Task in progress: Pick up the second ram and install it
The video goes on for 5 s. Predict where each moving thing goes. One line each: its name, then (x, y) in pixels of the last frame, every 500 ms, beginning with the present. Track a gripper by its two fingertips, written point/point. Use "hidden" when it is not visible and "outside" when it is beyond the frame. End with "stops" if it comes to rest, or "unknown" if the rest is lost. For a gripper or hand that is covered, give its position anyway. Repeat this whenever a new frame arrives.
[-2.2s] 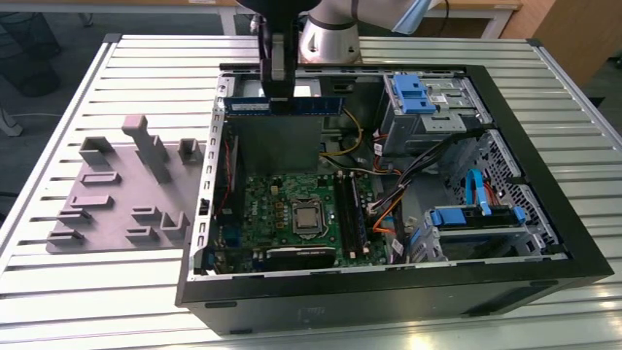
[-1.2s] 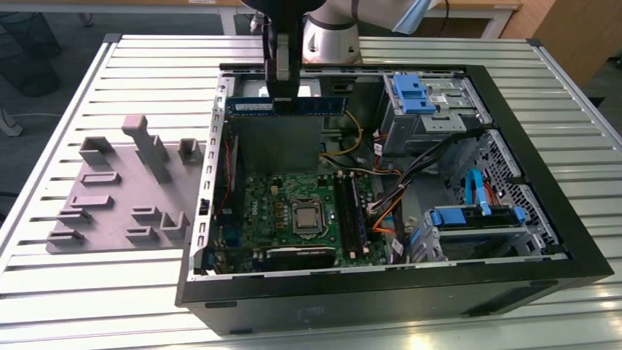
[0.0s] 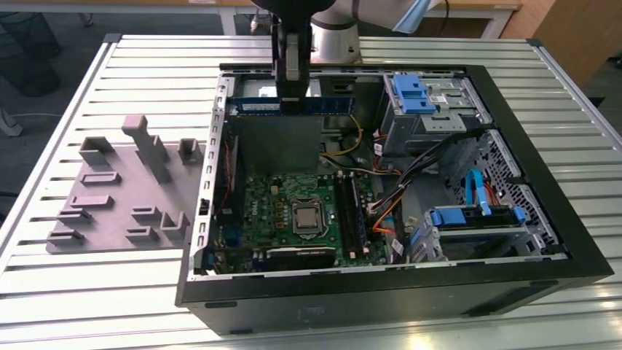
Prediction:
blue RAM stick: (294, 106) (301, 106) (309, 107) (316, 107) (323, 107) (333, 107) (341, 107) (350, 108) (359, 108) (367, 108) (369, 108)
gripper: (290, 117)/(290, 120) (296, 117)/(296, 120) (304, 117)/(304, 120) (311, 118)/(311, 120) (319, 118)/(319, 120) (326, 118)/(327, 121) (334, 118)/(334, 121) (342, 118)/(343, 121) (352, 118)/(352, 121) (361, 119)/(361, 121) (362, 119)/(362, 121)

